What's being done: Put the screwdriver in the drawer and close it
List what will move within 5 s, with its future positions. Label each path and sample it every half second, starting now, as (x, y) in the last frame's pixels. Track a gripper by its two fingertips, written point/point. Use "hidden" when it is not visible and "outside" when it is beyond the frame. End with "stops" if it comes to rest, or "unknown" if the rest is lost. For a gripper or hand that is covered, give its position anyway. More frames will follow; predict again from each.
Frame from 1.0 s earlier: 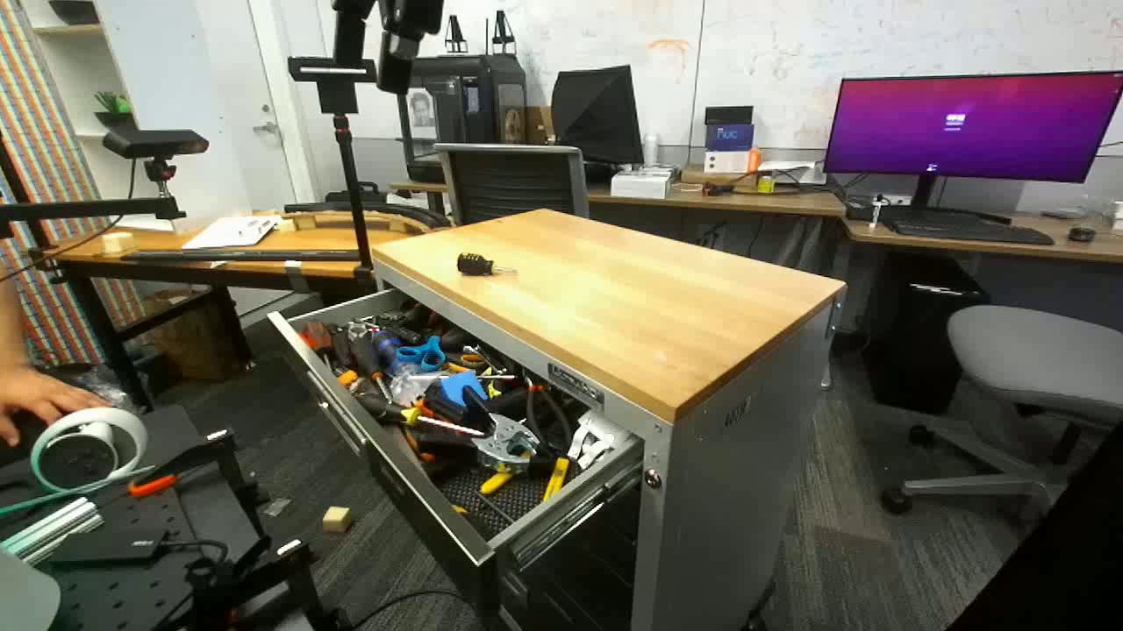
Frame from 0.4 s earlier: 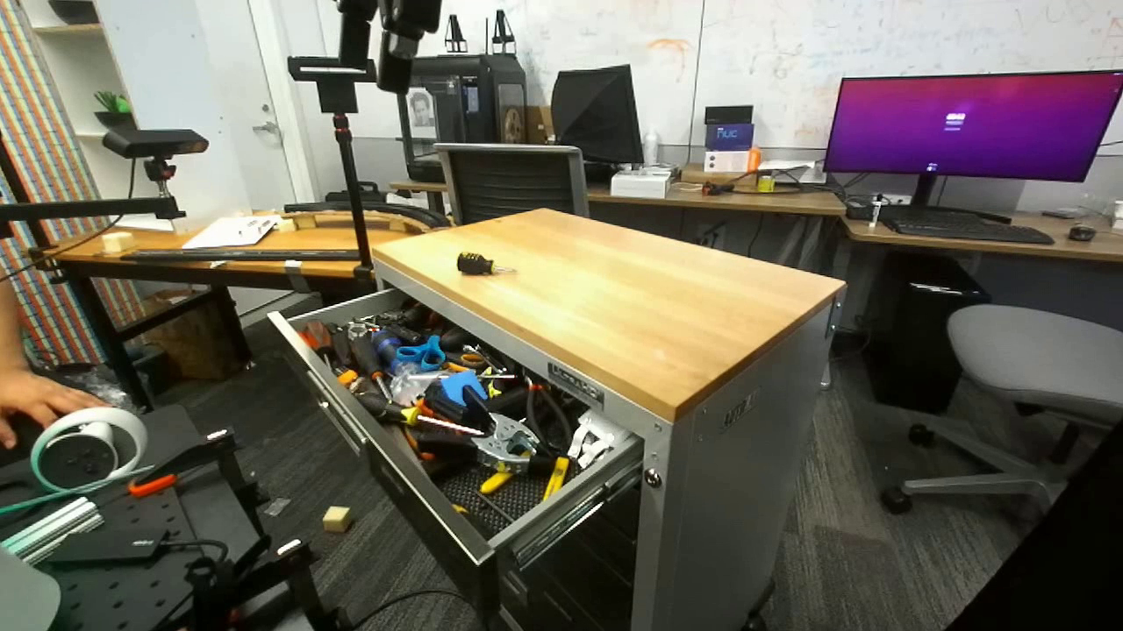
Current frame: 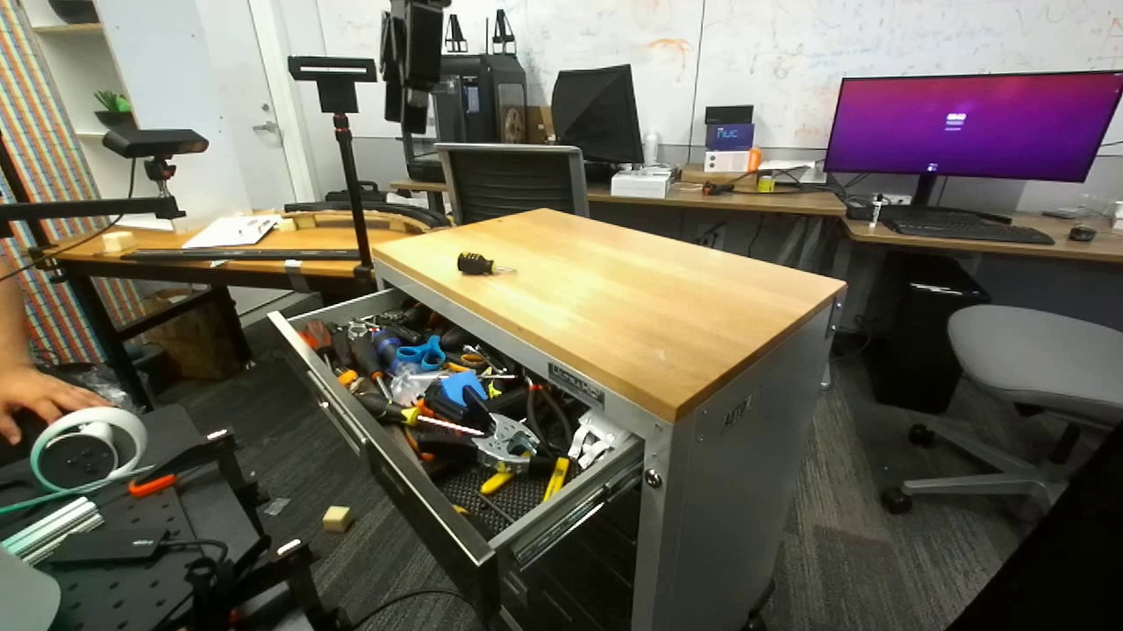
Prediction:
stubby black and yellow screwdriver: (481, 266) (481, 266) (481, 266) (481, 266) (481, 266) (482, 268) (469, 290) (455, 312) (444, 324) (438, 333) (439, 342)
gripper: (415, 135)/(397, 126) (426, 223)/(418, 212) (463, 244)/(456, 230) (476, 255)/(474, 240) (471, 280)/(471, 270) (471, 278)/(469, 272) (462, 290)/(455, 284) (450, 327)/(440, 322) (442, 343)/(430, 338) (433, 352)/(421, 346) (434, 354)/(411, 342)

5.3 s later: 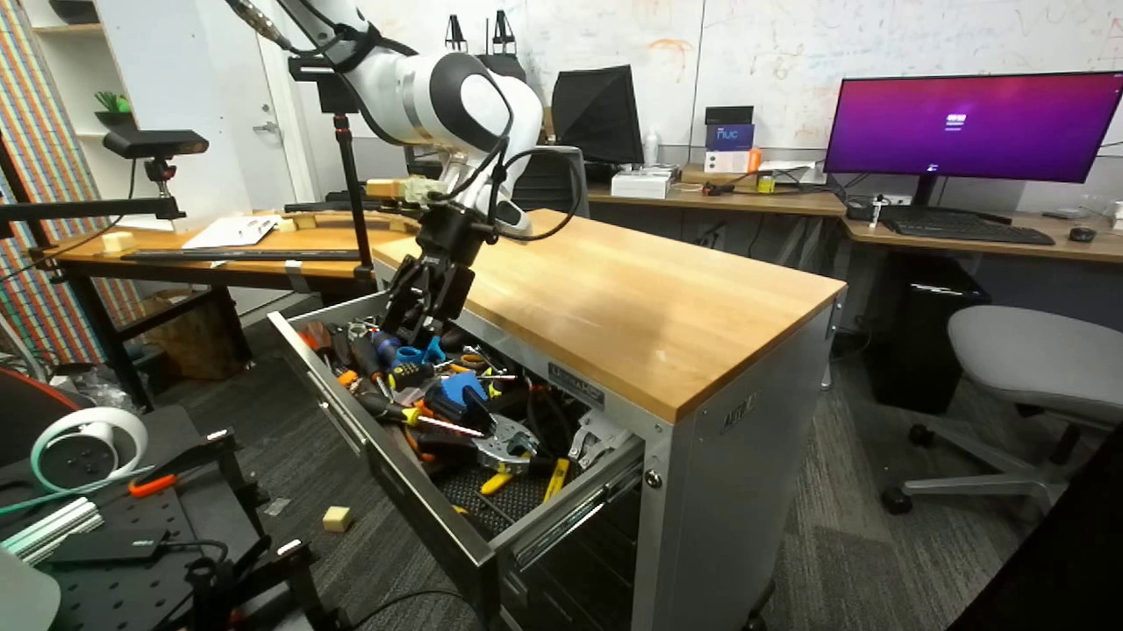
black metal tool drawer: (453, 417) (453, 417) (453, 417) (455, 416) (468, 408) (494, 391) (520, 375) (536, 364) stops
gripper: (419, 351)/(390, 337) (371, 373)/(342, 355) (334, 412)/(321, 404) (345, 431)/(343, 429) (366, 422)/(364, 420) (423, 397)/(421, 396) (461, 384)/(459, 382) (483, 372)/(481, 370) (485, 368)/(482, 366) (472, 321)/(452, 315) (468, 229)/(425, 233)

